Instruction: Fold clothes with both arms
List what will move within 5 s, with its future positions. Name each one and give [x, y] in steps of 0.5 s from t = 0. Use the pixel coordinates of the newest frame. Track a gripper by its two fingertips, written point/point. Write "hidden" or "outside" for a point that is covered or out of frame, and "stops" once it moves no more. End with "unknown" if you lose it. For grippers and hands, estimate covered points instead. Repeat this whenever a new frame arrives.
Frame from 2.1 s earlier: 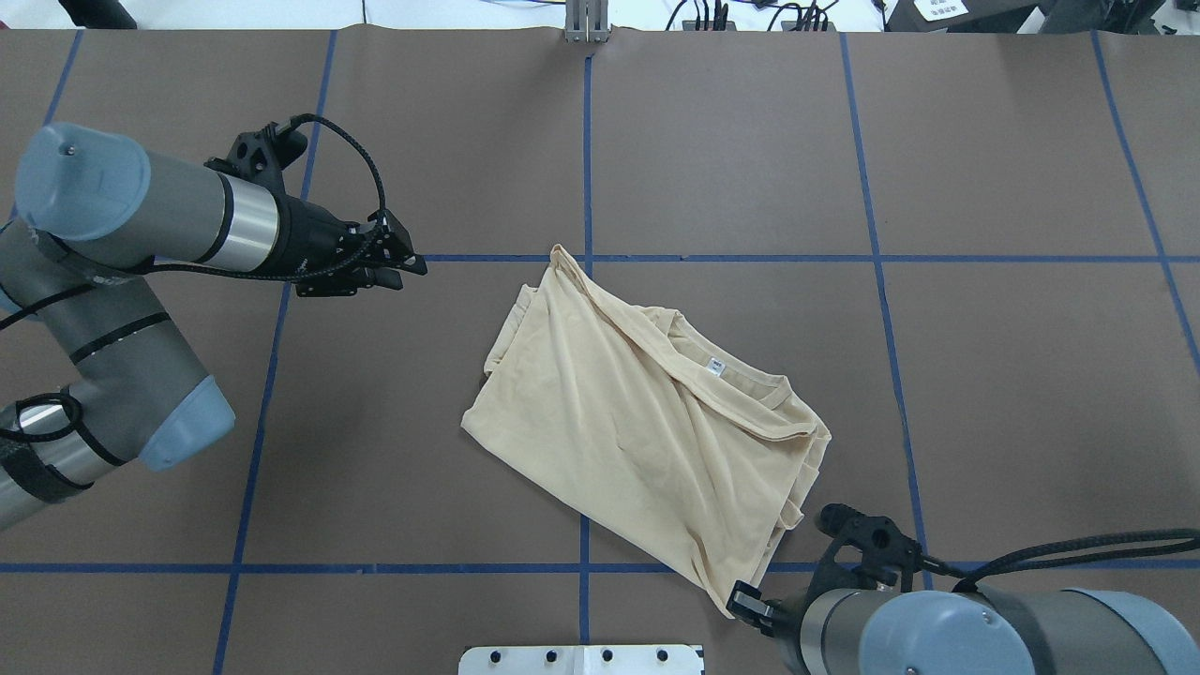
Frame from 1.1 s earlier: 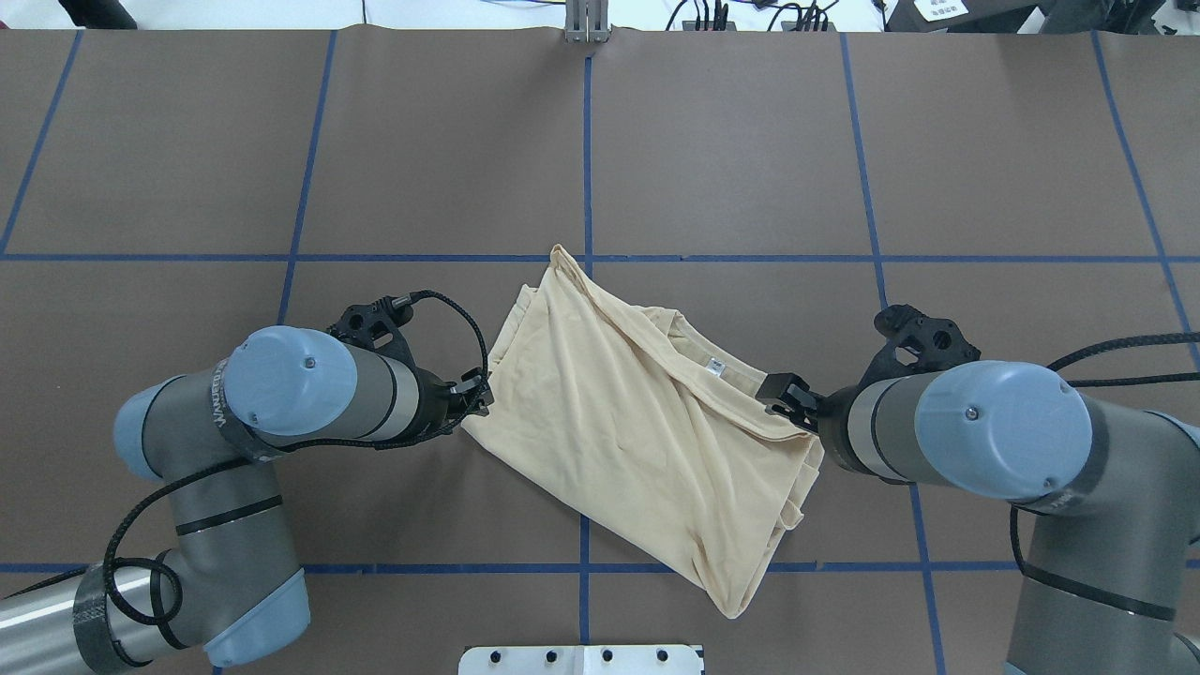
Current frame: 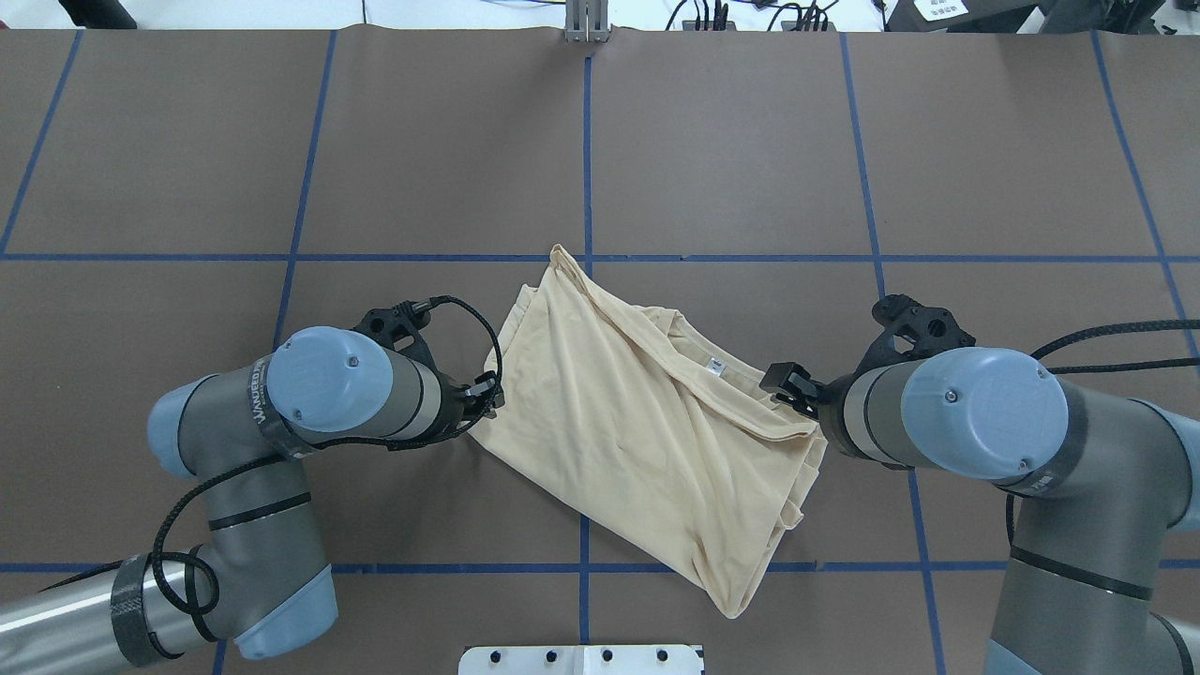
cream T-shirt: [649, 424] [649, 424] [647, 423] [630, 410] [577, 378] [480, 323] stops
robot's left gripper: [456, 429]/[490, 412] [458, 429]/[488, 415] [461, 428]/[485, 417] [465, 408]/[466, 407] [417, 291]/[417, 291] [357, 200]/[358, 199] [350, 173]/[367, 162] [346, 177]/[367, 164] [338, 178]/[360, 164] stops
robot's right gripper: [779, 395]/[848, 438] [782, 393]/[851, 436] [784, 392]/[852, 435] [785, 391]/[853, 434] [785, 390]/[853, 433] [743, 375]/[808, 419] [665, 370]/[722, 421] [612, 384]/[657, 440] [577, 388]/[617, 447] stops

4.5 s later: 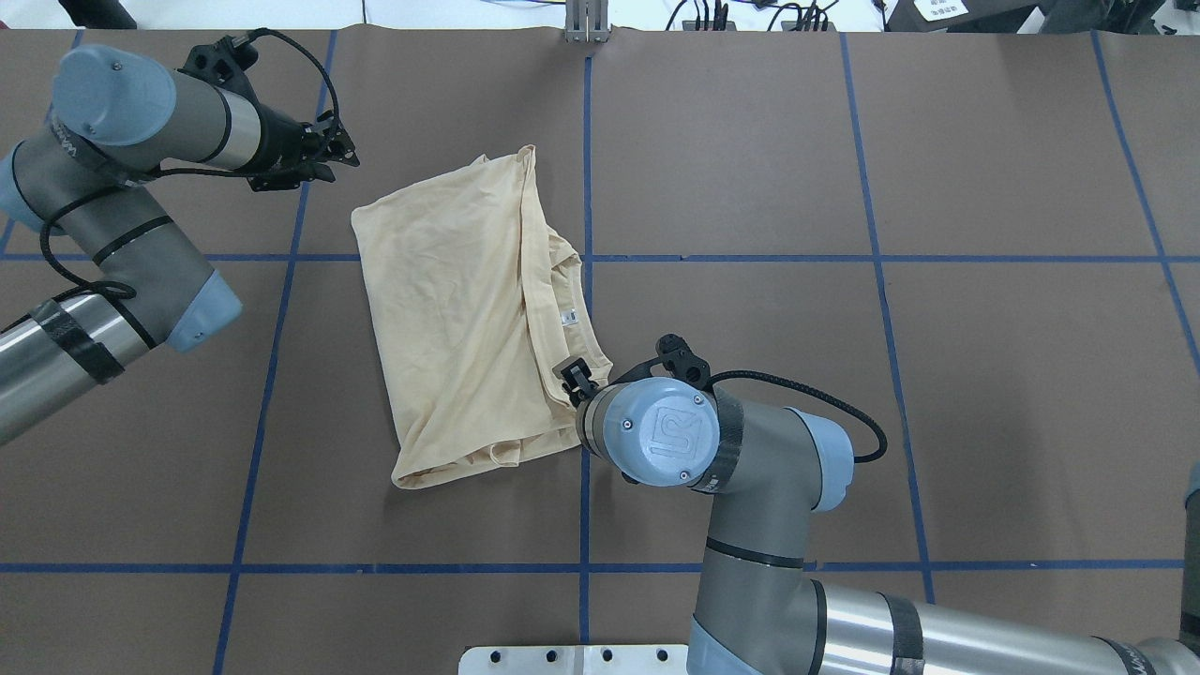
cream T-shirt: [476, 323] [476, 323] [476, 323] [476, 323] [476, 323] [476, 323] [476, 323] [487, 345] [504, 379] [509, 389] [510, 390]
robot's left gripper: [334, 176]/[357, 162] [334, 176]/[357, 162] [335, 177]/[358, 163] [335, 176]/[357, 162] [335, 176]/[358, 162] [337, 176]/[359, 162] [338, 174]/[361, 160] [351, 186]/[373, 168] [352, 308]/[377, 280] [377, 448]/[422, 393] [391, 514]/[435, 451]
robot's right gripper: [570, 389]/[610, 447] [571, 393]/[610, 451] [570, 396]/[607, 450] [571, 399]/[602, 445] [572, 402]/[601, 444] [583, 424]/[587, 429] [583, 428]/[584, 430] [594, 456]/[595, 458] [603, 514]/[604, 516] [606, 519]/[608, 521] [611, 519]/[612, 521]

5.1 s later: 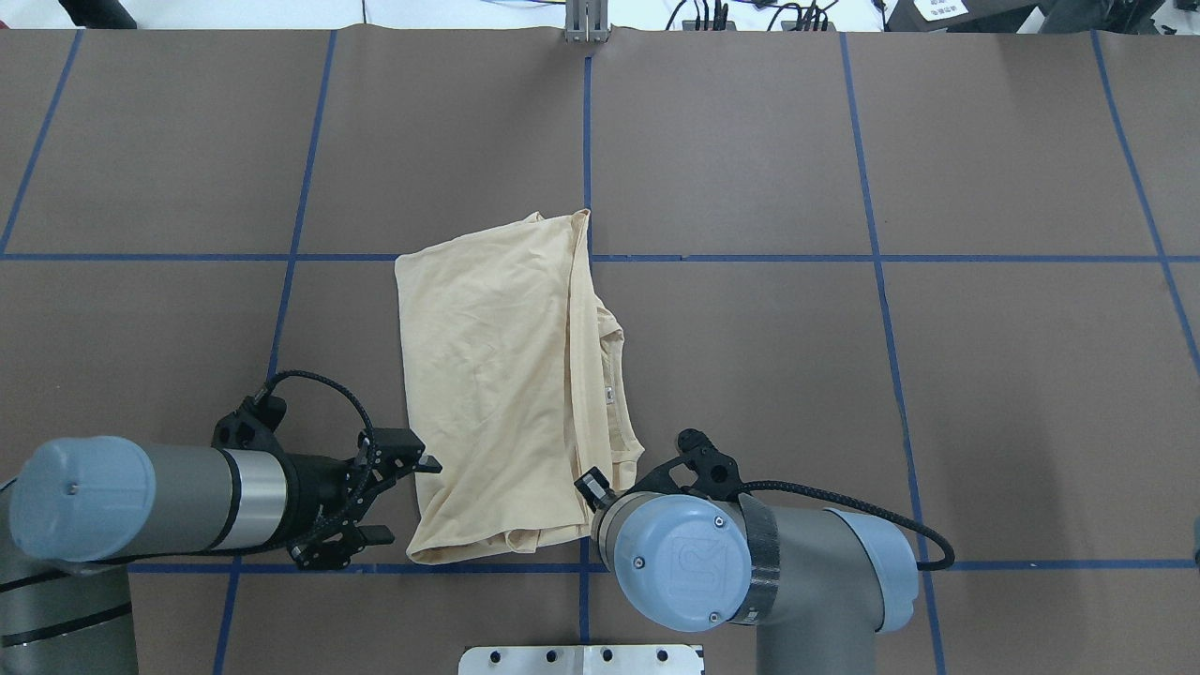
cream T-shirt: [510, 390] [510, 390] [510, 390] [511, 397] [515, 424] [509, 427] [505, 393] [511, 376] [498, 346] [497, 334] [497, 334]
robot's left gripper: [392, 525]/[436, 462] [405, 575]/[446, 517] [414, 571]/[445, 526] [434, 554]/[436, 551] [449, 609]/[449, 609] [439, 614]/[440, 614] [414, 485]/[414, 485] [410, 365]/[410, 364] [386, 288]/[386, 288] [376, 275]/[388, 262] [336, 242]/[369, 211]
robot's right gripper: [611, 519]/[613, 521] [610, 520]/[611, 522] [611, 519]/[612, 521] [613, 520]/[614, 522] [622, 547]/[624, 549] [624, 517]/[626, 520] [611, 399]/[612, 402] [564, 294]/[565, 297] [558, 231]/[560, 233] [545, 211]/[557, 228] [562, 131]/[603, 185]

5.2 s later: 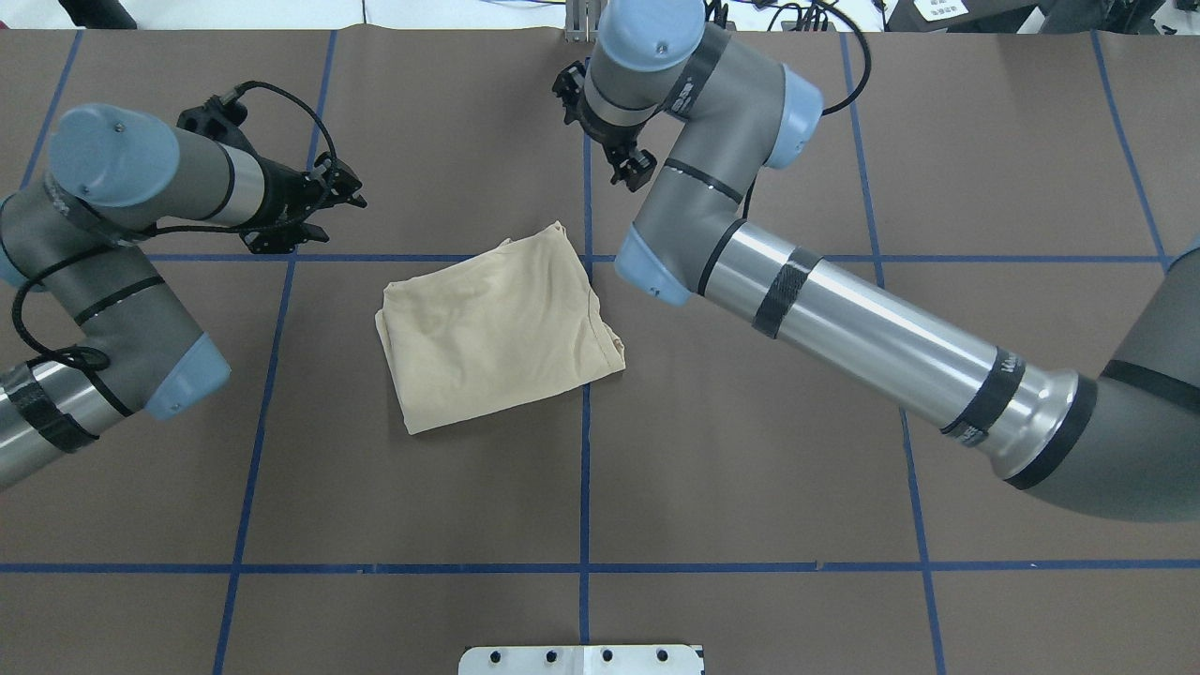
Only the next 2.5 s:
robot's left gripper: [301, 219]/[342, 191] [104, 173]/[170, 169] outside outside outside outside
robot's right gripper: [624, 119]/[671, 169] [843, 112]/[913, 143] [1062, 129]/[1144, 144] outside outside outside

